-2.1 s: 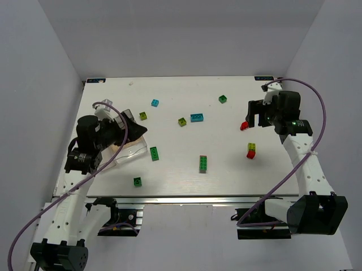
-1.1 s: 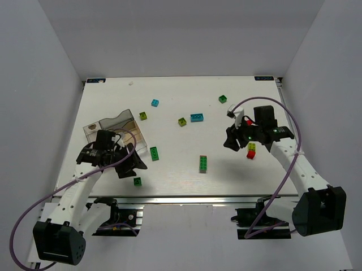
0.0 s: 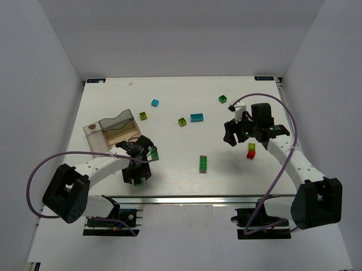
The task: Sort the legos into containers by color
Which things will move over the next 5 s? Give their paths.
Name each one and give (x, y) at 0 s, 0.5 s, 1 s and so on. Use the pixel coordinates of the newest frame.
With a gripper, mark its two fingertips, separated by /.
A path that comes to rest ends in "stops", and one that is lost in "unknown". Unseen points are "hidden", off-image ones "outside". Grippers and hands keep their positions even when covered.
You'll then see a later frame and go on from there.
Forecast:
small green brick: (137, 182) (141, 178) hidden hidden (100, 154) hidden hidden (100, 154) (100, 154) hidden hidden
long green brick: (154, 154) (154, 154) (154, 154) (154, 154) (154, 154) (154, 154) (154, 154) (155, 153) (157, 153) (161, 150) hidden
robot's left gripper: (131, 182)/(145, 179) (137, 180)/(144, 178) (117, 158)/(124, 154) (101, 149)/(107, 146) (104, 146)/(105, 145) (146, 143)/(154, 140) (152, 156)/(166, 155) (148, 155)/(162, 155) (154, 154)/(160, 154) (156, 147)/(163, 146) (111, 141)/(117, 137)
robot's right gripper: (224, 139)/(234, 131) (225, 138)/(234, 131) (226, 136)/(226, 136) (220, 139)/(222, 137) (218, 140)/(221, 137) (217, 138)/(223, 134) (220, 134)/(228, 131) (222, 133)/(230, 130) (224, 132)/(232, 130) (224, 132)/(232, 130) (219, 135)/(225, 131)

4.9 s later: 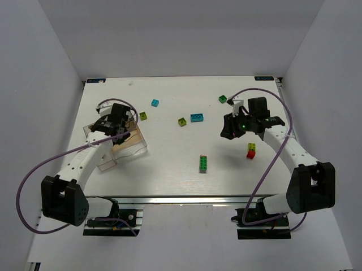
long green brick: hidden (101, 154) (103, 157) (104, 160) stops
robot's left gripper: (116, 140)/(122, 136) (97, 153)/(102, 148) (94, 155)/(107, 145) (104, 153)/(116, 140) (107, 155)/(119, 142) (107, 160)/(119, 147) (106, 160)/(118, 147) (110, 159)/(122, 147) (123, 153)/(134, 143) stops
robot's right gripper: (221, 135)/(227, 131) (211, 140)/(216, 135) (200, 152)/(208, 148) (198, 151)/(211, 148) (198, 163)/(210, 159) (197, 165)/(208, 161) (198, 165)/(206, 163) (199, 163)/(204, 162) (200, 161)/(205, 159) (199, 160)/(206, 158) (202, 164)/(209, 160)

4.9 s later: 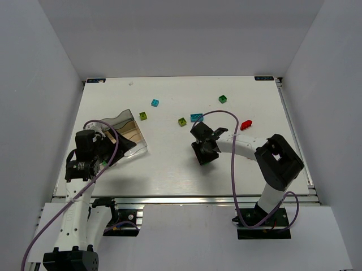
long green brick: hidden (204, 159) hidden hidden (188, 150) (177, 140) (165, 128) (154, 126) (149, 130) (148, 130) (160, 120)
red curved brick: hidden (200, 158) (200, 158) (200, 158) (187, 153) (171, 141) (160, 129) (148, 128) (143, 132) (142, 132) (136, 131)
robot's left gripper: (124, 154)/(135, 144) (124, 155)/(135, 145) (124, 156)/(135, 146) (125, 155)/(136, 146) (138, 147)/(145, 139) (140, 133)/(144, 133) (139, 126)/(143, 131) (138, 125)/(142, 129) (138, 126)/(142, 128) (139, 127)/(141, 128) (137, 130)/(139, 129)
robot's right gripper: (202, 164)/(208, 161) (201, 162)/(211, 158) (202, 162)/(210, 158) (203, 163)/(208, 160) (194, 159)/(197, 154) (177, 149)/(175, 144) (167, 134)/(165, 130) (153, 133)/(152, 131) (148, 139)/(147, 137) (148, 139)/(147, 137) (162, 120)/(163, 118)

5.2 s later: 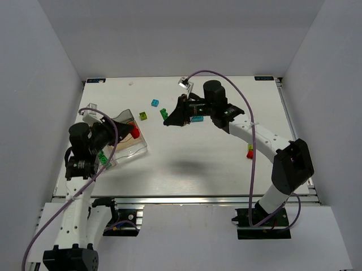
long green brick: (165, 115) (165, 126) (157, 131) (144, 134) (135, 138) (115, 144) (101, 148) (100, 147) (101, 153) (105, 159) (105, 159)
red curved brick: (133, 130) (112, 135) (112, 136) (114, 140) (115, 142) hidden hidden hidden hidden (115, 142) (115, 142)
robot's left gripper: (129, 128)/(132, 126) (106, 133)/(112, 129) (105, 134)/(111, 130) (104, 134)/(114, 127) (91, 130)/(102, 120) (75, 132)/(85, 120) (67, 133)/(78, 121) (67, 137)/(79, 124) (71, 138)/(82, 125) (102, 119)/(104, 118) (115, 119)/(124, 112)
robot's right gripper: (163, 122)/(165, 120) (164, 133)/(167, 130) (158, 138)/(161, 134) (145, 140)/(147, 135) (137, 144)/(139, 138) (120, 148)/(121, 143) (102, 157)/(104, 152) (100, 152)/(103, 147) (99, 156)/(102, 146) (138, 107)/(141, 105) (215, 106)/(229, 103)

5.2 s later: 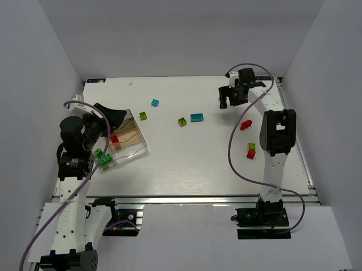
small green brick: hidden (223, 99) hidden hidden (134, 136) (106, 152) (103, 153) (105, 153) (106, 152) (106, 152) hidden
robot's left gripper: (116, 117)/(125, 111) (115, 118)/(124, 111) (115, 117)/(124, 109) (112, 118)/(122, 110) (102, 114)/(113, 107) (99, 120)/(111, 112) (101, 124)/(113, 116) (101, 123)/(113, 116) (116, 111)/(117, 111) (140, 119)/(149, 111) (141, 109)/(152, 105)
robot's right gripper: (220, 108)/(233, 104) (218, 105)/(230, 100) (219, 102)/(225, 99) (205, 111)/(207, 108) (133, 139)/(132, 134) (103, 158)/(103, 152) (101, 155)/(102, 149) (103, 157)/(105, 146) (138, 111)/(138, 111) (197, 119)/(206, 115) (203, 120)/(212, 116)

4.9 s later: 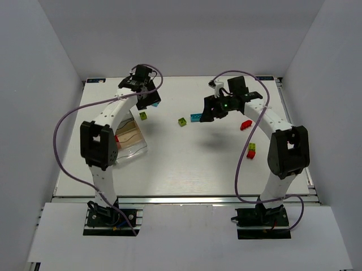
small lime brick: (143, 116) (143, 116) (143, 116) (145, 116) hidden hidden (118, 122) (116, 124) hidden (115, 125) (115, 125)
robot's left gripper: (145, 108)/(156, 103) (136, 112)/(148, 110) (138, 117)/(149, 115) (142, 118)/(148, 116) (139, 102)/(146, 100) (118, 118)/(124, 115) (113, 124)/(121, 119) (124, 114)/(124, 114) (174, 110)/(187, 107) (174, 120)/(187, 117) (177, 122)/(188, 120)
robot's right gripper: (200, 120)/(209, 116) (207, 120)/(216, 117) (209, 122)/(218, 120) (210, 123)/(219, 120) (215, 126)/(215, 126) (216, 127)/(216, 127) (216, 129)/(218, 127) (217, 128)/(220, 127) (218, 128)/(226, 124) (221, 126)/(229, 123) (222, 125)/(231, 122)

